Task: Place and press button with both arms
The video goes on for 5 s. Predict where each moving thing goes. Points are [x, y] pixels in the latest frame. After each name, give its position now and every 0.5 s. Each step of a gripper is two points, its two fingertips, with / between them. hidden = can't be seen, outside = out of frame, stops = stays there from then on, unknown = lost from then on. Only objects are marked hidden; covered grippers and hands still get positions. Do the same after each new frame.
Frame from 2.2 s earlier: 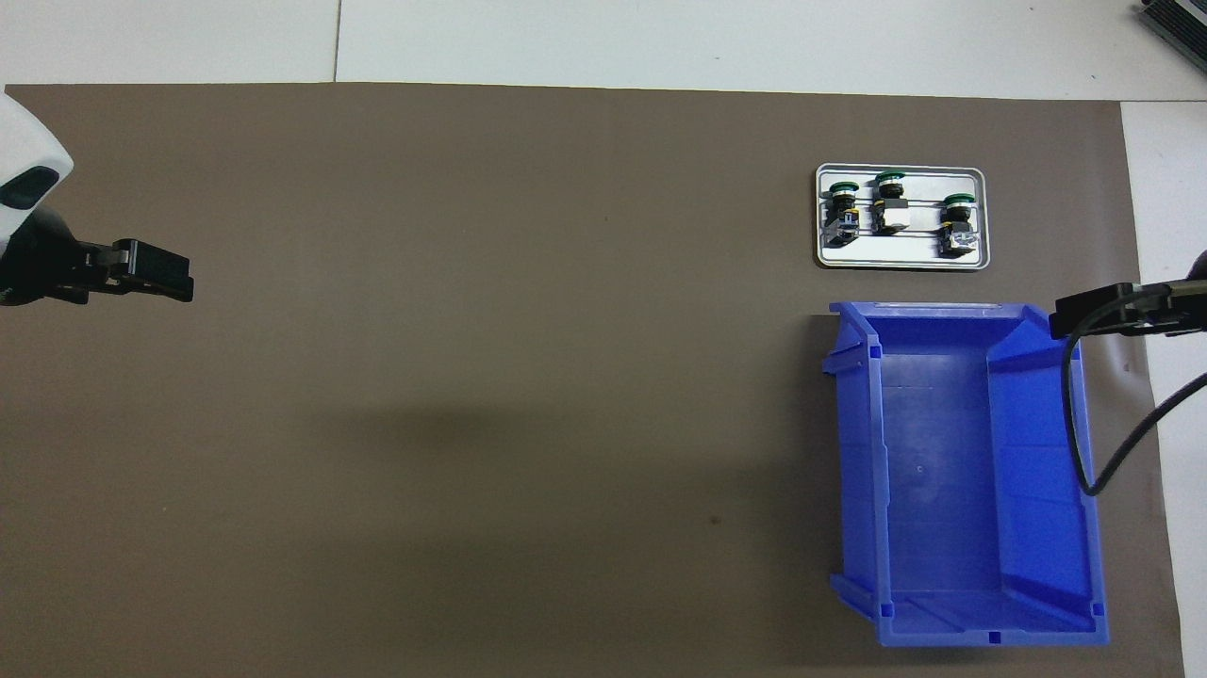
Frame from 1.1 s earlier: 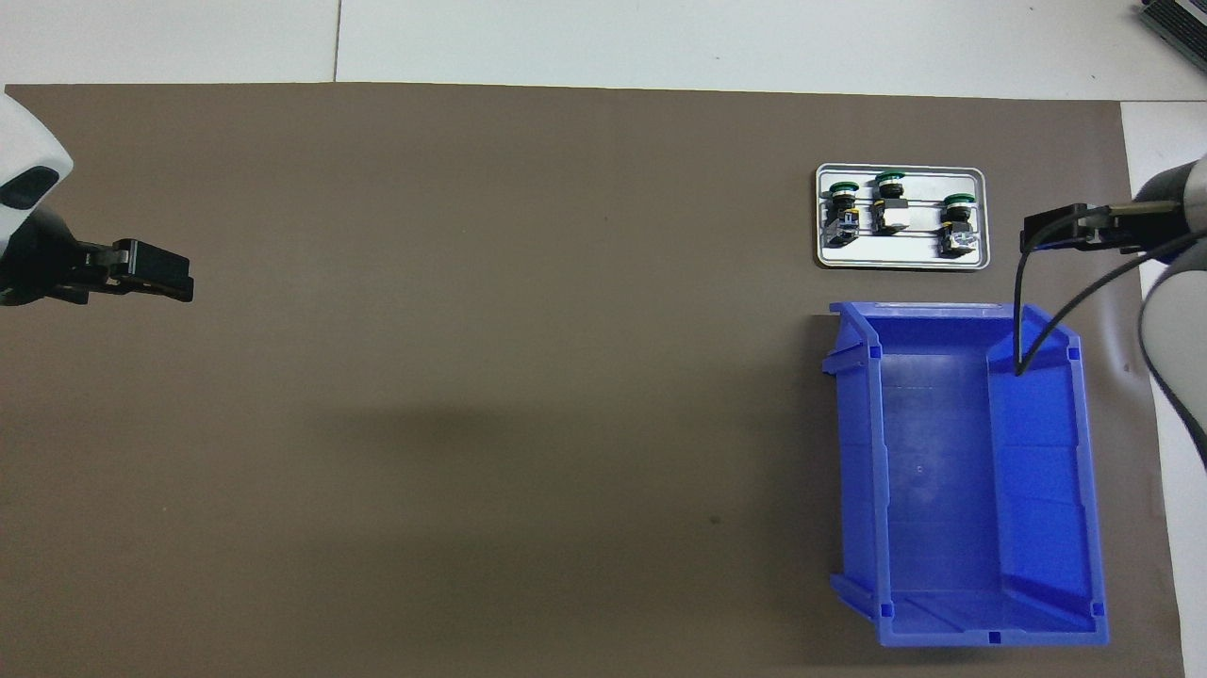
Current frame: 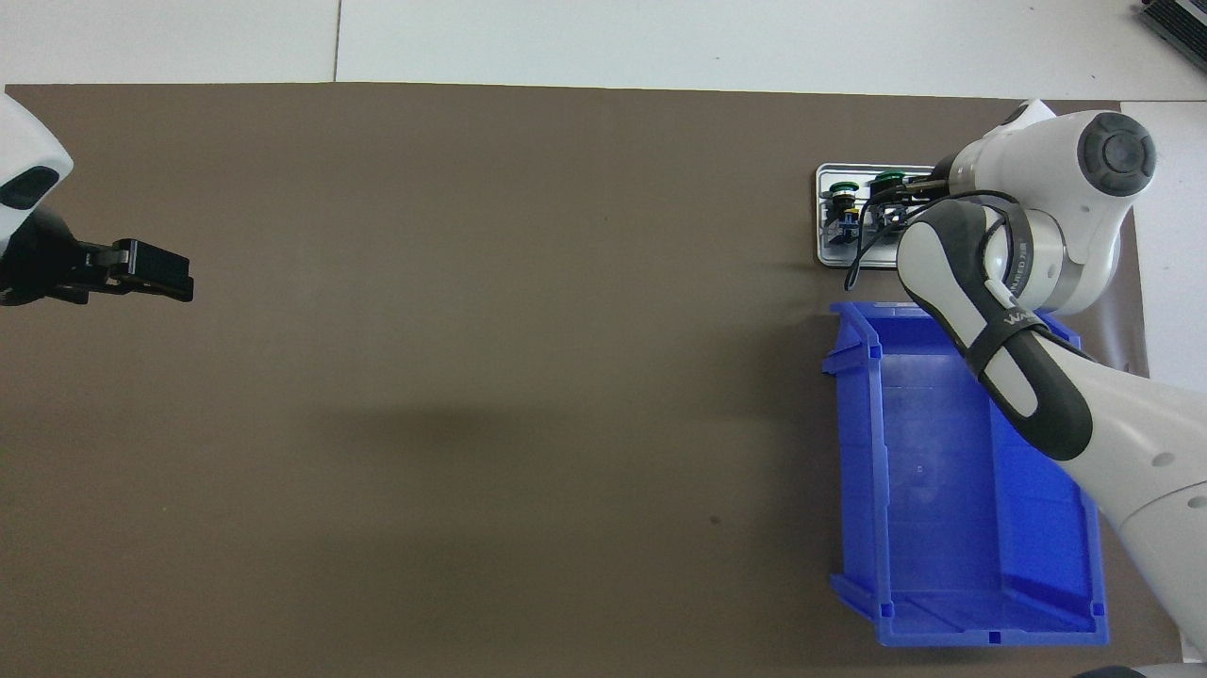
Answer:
green-capped push button: [890, 203] [890, 203] [892, 201] [926, 148] [853, 151] hidden hidden hidden hidden [541, 344] [541, 347]
robot's left gripper: [181, 288]/[81, 291] [181, 288]/[81, 291] [181, 288]/[81, 291] [181, 288]/[81, 291] [181, 288]/[81, 291] [181, 288]/[81, 291] [181, 288]/[81, 291] [182, 288]/[82, 291] [194, 288]/[94, 289] [241, 285]/[142, 280] [301, 283]/[208, 263]
robot's right gripper: [940, 194]/[880, 197] [926, 202]/[875, 205] [909, 209]/[883, 211] [936, 162]/[909, 153] [874, 174]/[853, 146] [659, 262]/[652, 228] [562, 337]/[557, 307] [540, 345]/[535, 316] [540, 352]/[537, 323] [537, 361]/[532, 321] [594, 337]/[572, 267]

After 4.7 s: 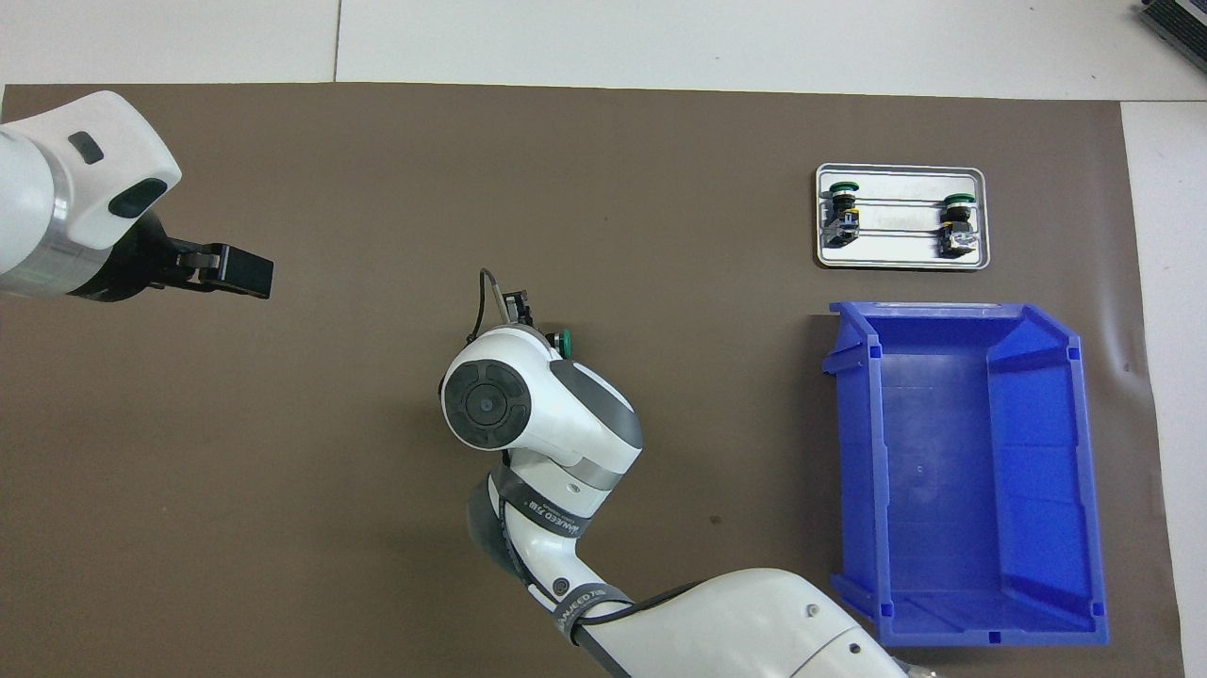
robot's left gripper: [259, 284]/[161, 276] [341, 298]/[255, 270] [473, 307]/[413, 257] [531, 359]/[492, 296] [549, 364]/[524, 303] [557, 356]/[532, 294] [567, 360]/[545, 299] [569, 361]/[548, 303] [569, 356]/[554, 310] [568, 342]/[559, 315] [566, 335]/[557, 309]
robot's right gripper: [536, 368]/[527, 314] [652, 333]/[623, 262] [846, 295]/[787, 238] [1041, 316]/[951, 291] [1154, 288]/[1049, 276] [1158, 293]/[1052, 289] [1151, 299]/[1046, 296] [1148, 300]/[1044, 297] [1138, 300]/[1034, 298] stops

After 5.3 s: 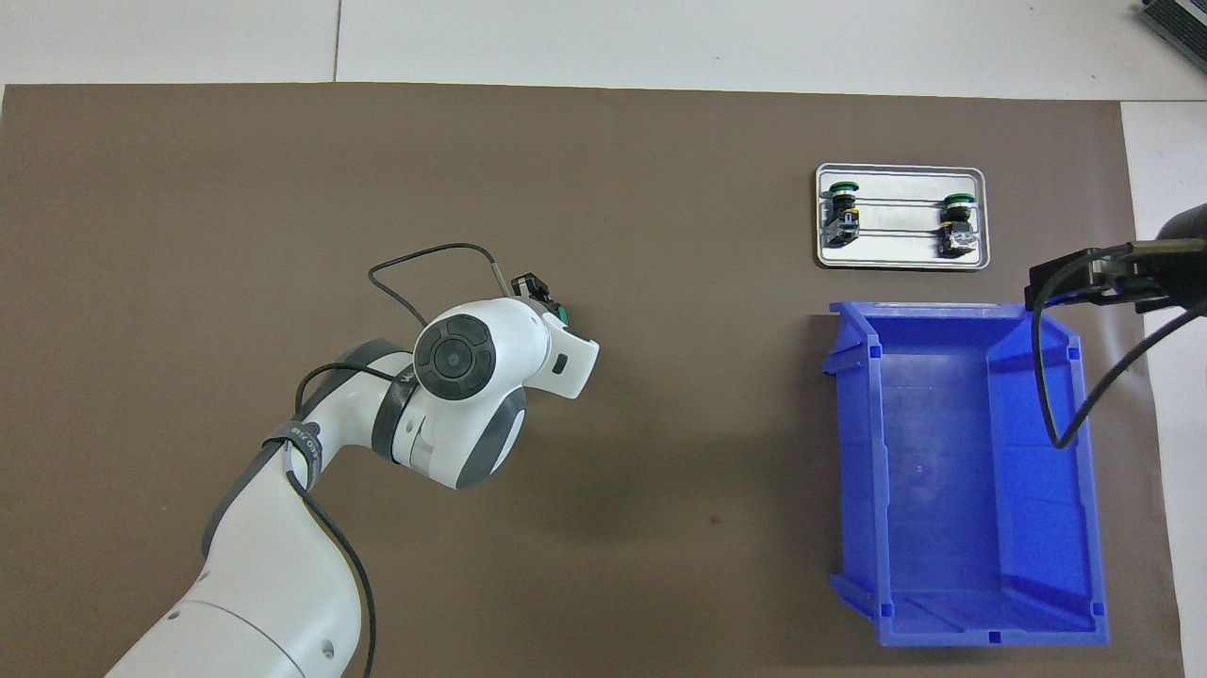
green-capped push button: [539, 324] [530, 296] hidden [437, 277] [430, 307] [433, 345] [432, 386] [407, 409] [420, 416] [429, 416] [432, 412]
robot's left gripper: [567, 329]/[557, 303] [536, 292]/[523, 266] [476, 277]/[465, 248] [445, 287]/[437, 259] [438, 323]/[430, 295] [460, 377]/[453, 346] [444, 405]/[441, 372] [423, 426]/[422, 391] [444, 432]/[442, 397] stops

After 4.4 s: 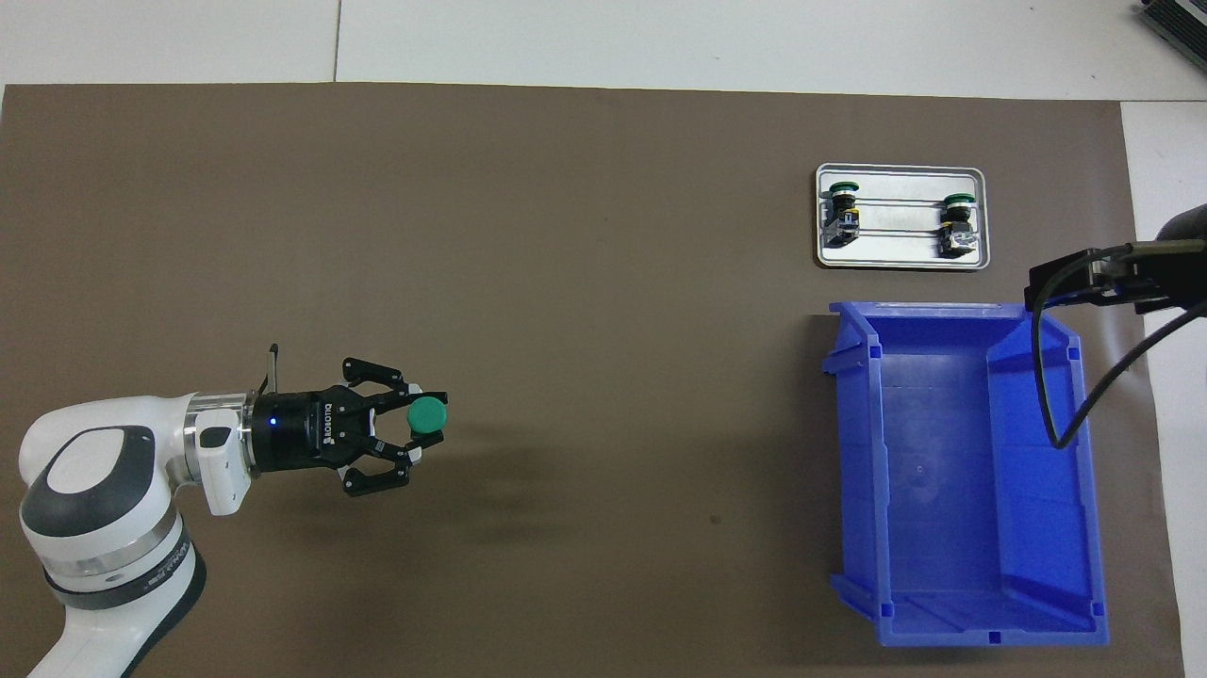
green-capped push button: [428, 416] [432, 412] [436, 409] [439, 405] [465, 373] [490, 340] [512, 313] [518, 313] [524, 335] [520, 343] [513, 351]
robot's left gripper: [446, 431]/[444, 396] [440, 428]/[437, 393] [437, 431]/[434, 396] [478, 407]/[470, 376] [507, 348]/[495, 320] [518, 315]/[503, 290] [539, 308]/[525, 283] [540, 316]/[526, 291] [545, 341]/[532, 315] [533, 349]/[520, 323] [530, 355]/[518, 330]

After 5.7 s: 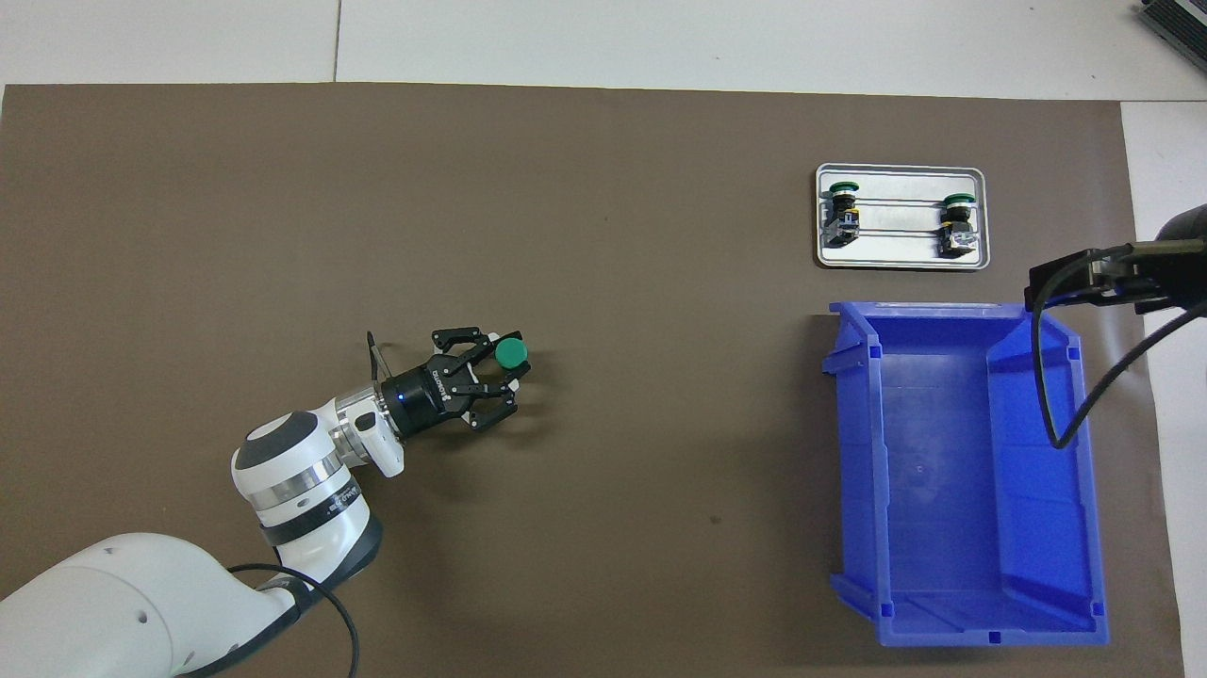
robot's left gripper: [532, 358]/[520, 332] [532, 371]/[516, 338] [536, 382]/[516, 340] [537, 395]/[510, 335] [534, 389]/[506, 329] [524, 353]/[491, 291] [532, 267]/[487, 216] [546, 288]/[491, 241] [517, 272]/[463, 218] [498, 184]/[437, 136] [493, 164]/[436, 124]

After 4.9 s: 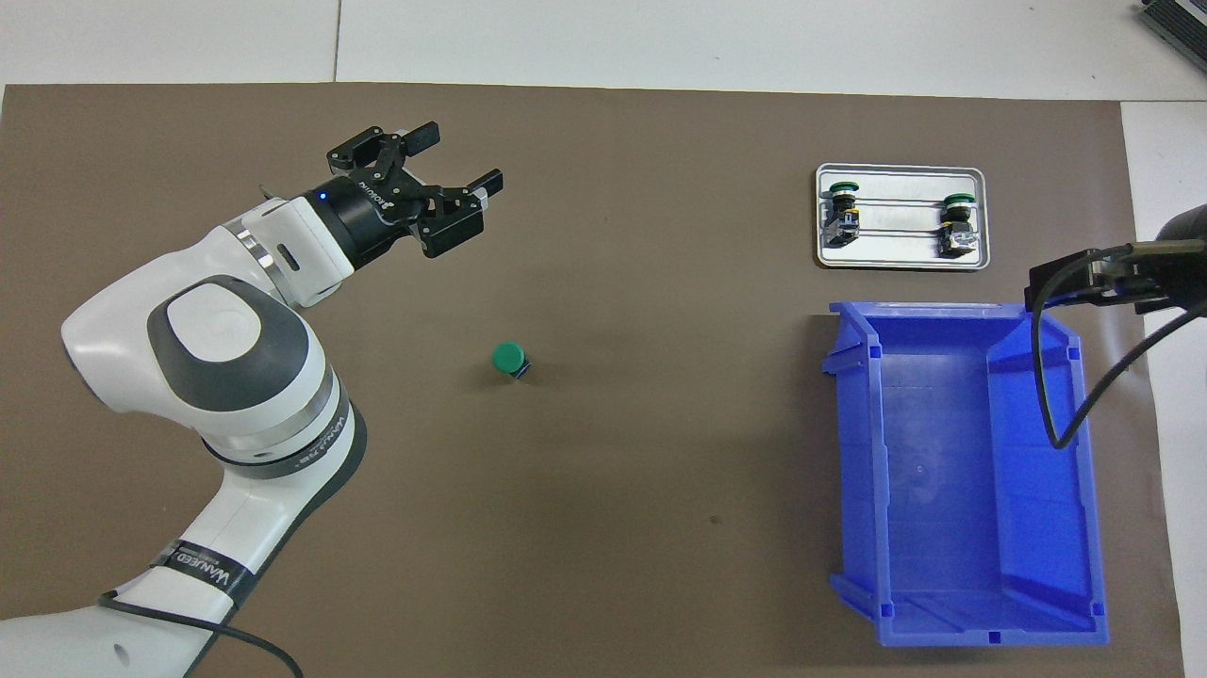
robot's left gripper: [495, 168]/[435, 126] [452, 151]/[405, 112] [432, 216]/[372, 177] [414, 328]/[340, 282] [353, 340]/[275, 297] [390, 311]/[302, 299] [482, 323]/[445, 321] [503, 346]/[502, 346] [513, 372]/[513, 372] stops

